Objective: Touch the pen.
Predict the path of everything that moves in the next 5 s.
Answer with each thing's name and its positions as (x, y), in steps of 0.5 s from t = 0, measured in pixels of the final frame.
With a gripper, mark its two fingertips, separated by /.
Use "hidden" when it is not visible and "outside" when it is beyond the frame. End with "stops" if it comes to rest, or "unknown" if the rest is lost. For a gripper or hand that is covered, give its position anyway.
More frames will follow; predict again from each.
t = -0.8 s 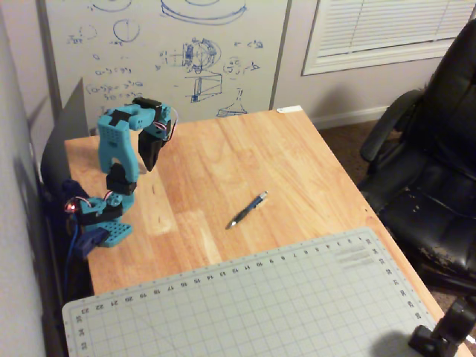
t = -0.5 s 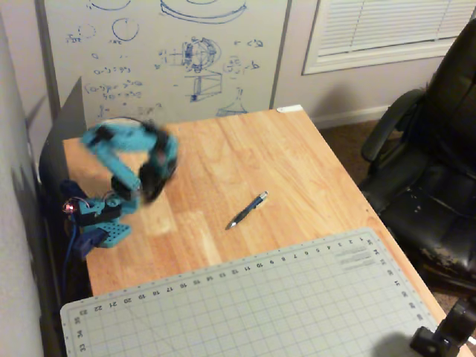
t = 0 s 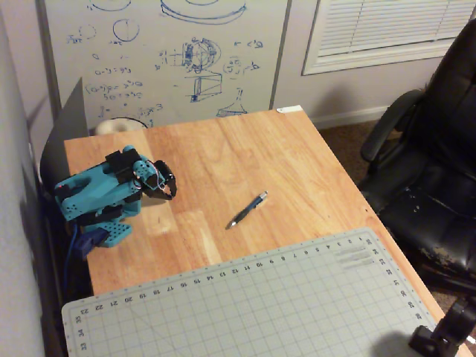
robot gripper: (170, 199)/(174, 196) (178, 211)/(181, 208) (179, 227)/(182, 224) (181, 235)/(184, 232) (200, 236)/(204, 233) (215, 257)/(219, 254) (212, 276)/(216, 275) (216, 271)/(220, 269) (229, 253)/(233, 251) (231, 239)/(234, 238) (220, 233)/(224, 231)

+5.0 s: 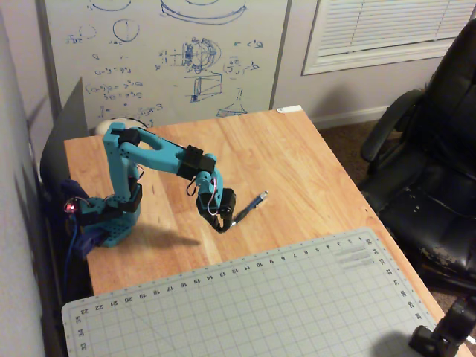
robot gripper: (220, 233)/(224, 231) (216, 216)/(220, 216) (212, 194)/(216, 193) (222, 197)/(226, 195) (231, 200)/(236, 198) (241, 202)/(245, 201) (241, 208)/(245, 206) (240, 213)/(245, 211) (241, 216)/(245, 215) stops

